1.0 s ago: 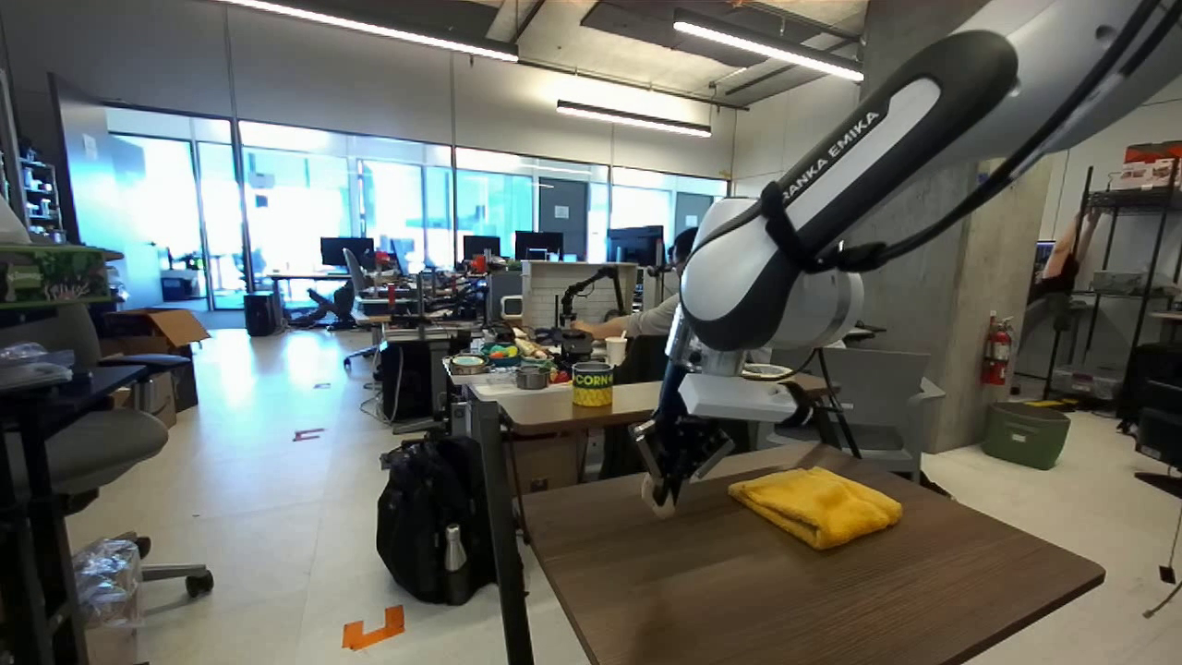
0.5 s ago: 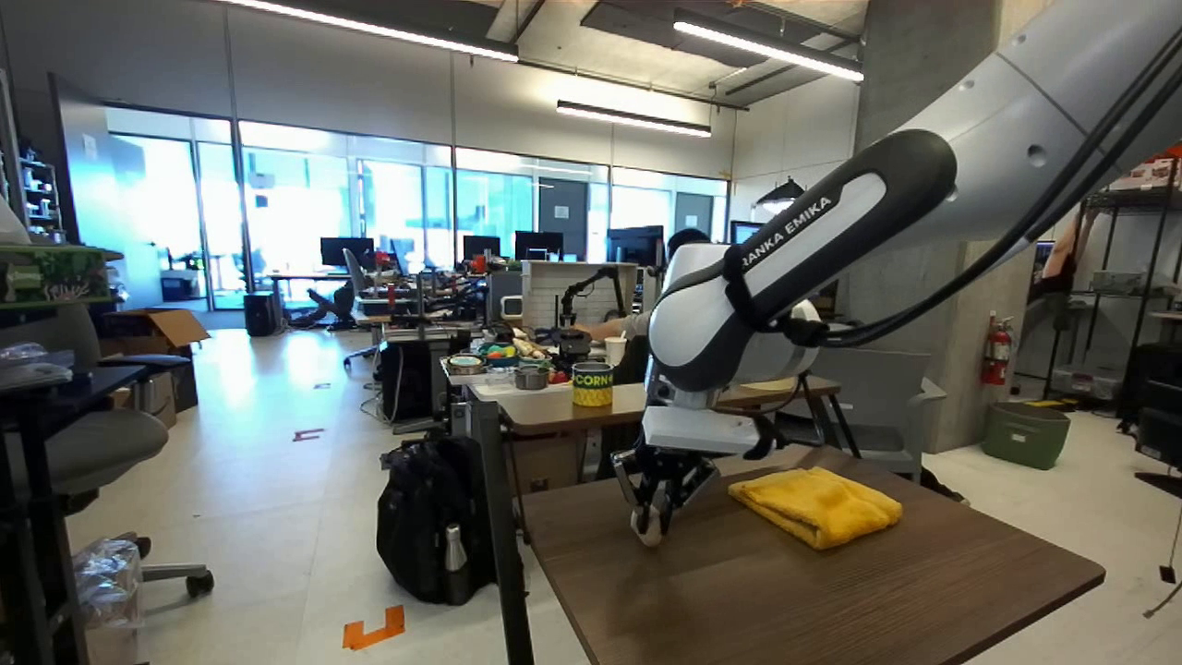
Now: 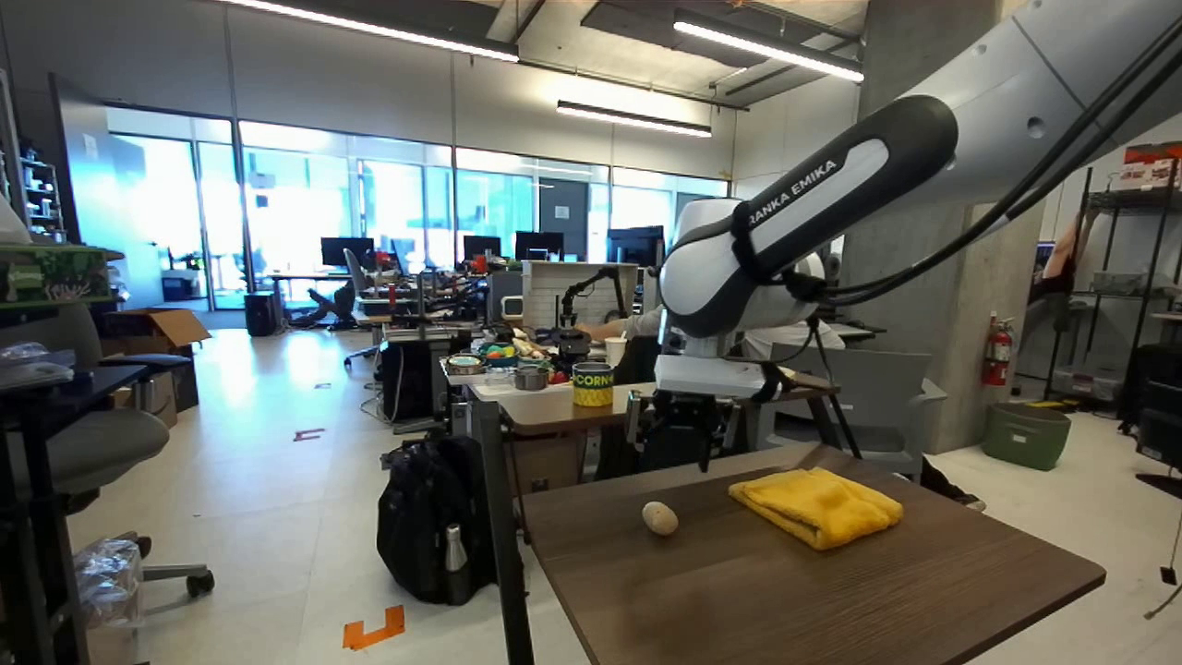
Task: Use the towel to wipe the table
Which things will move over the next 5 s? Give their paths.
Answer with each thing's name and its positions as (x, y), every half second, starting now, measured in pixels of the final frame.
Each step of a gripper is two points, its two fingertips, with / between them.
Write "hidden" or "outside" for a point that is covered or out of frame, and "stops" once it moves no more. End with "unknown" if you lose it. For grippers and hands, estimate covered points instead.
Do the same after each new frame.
beige egg-shaped object: (659, 517) (656, 519) (655, 519) (654, 519) (645, 522) (628, 527) stops
yellow towel: (816, 504) (819, 505) (825, 512) (788, 543) (747, 572) (749, 585) (816, 577) (796, 598) (752, 616) (806, 581) (814, 566)
gripper: (699, 468)/(646, 466) (802, 468)/(740, 466) (872, 513)/(807, 513) (823, 548)/(757, 561) (739, 601)/(671, 641) (745, 610)/(683, 662) (866, 568)/(804, 600) (840, 581)/(788, 628) (769, 621)/outside (838, 569)/(783, 611) (898, 557)/(832, 579)

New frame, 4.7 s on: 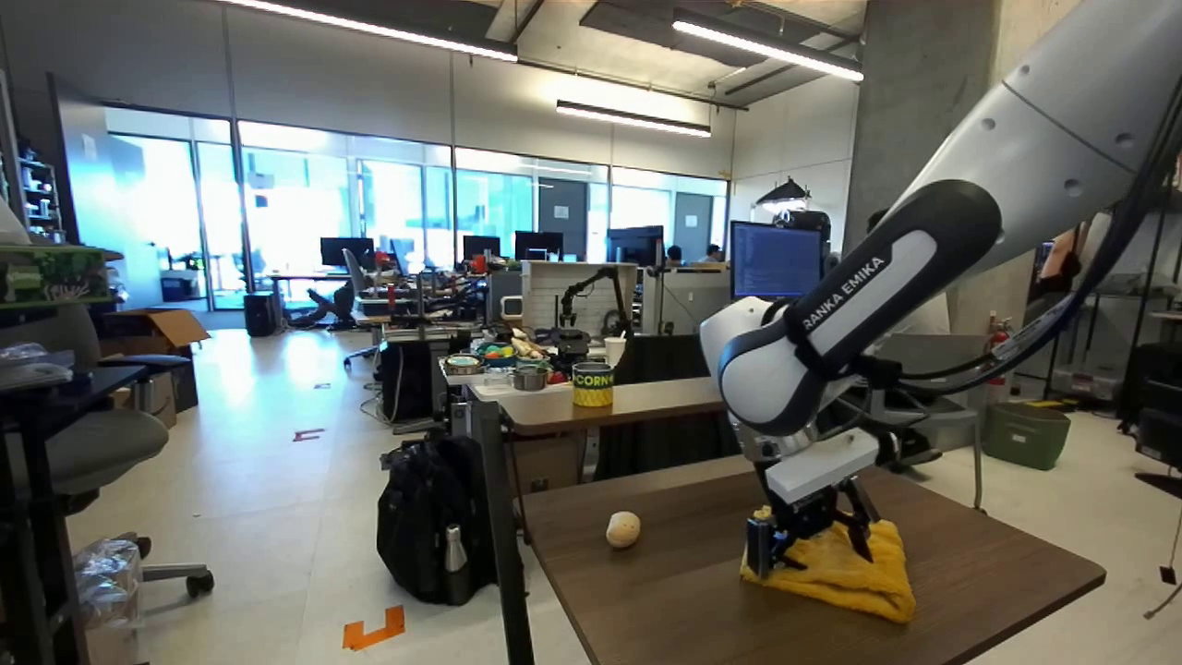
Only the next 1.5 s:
yellow towel: (835, 563) (803, 567) (767, 571) (706, 573)
gripper: (863, 560)/(805, 594) (894, 559)/(827, 578) (796, 581)/(730, 604) (735, 544)/(674, 562)

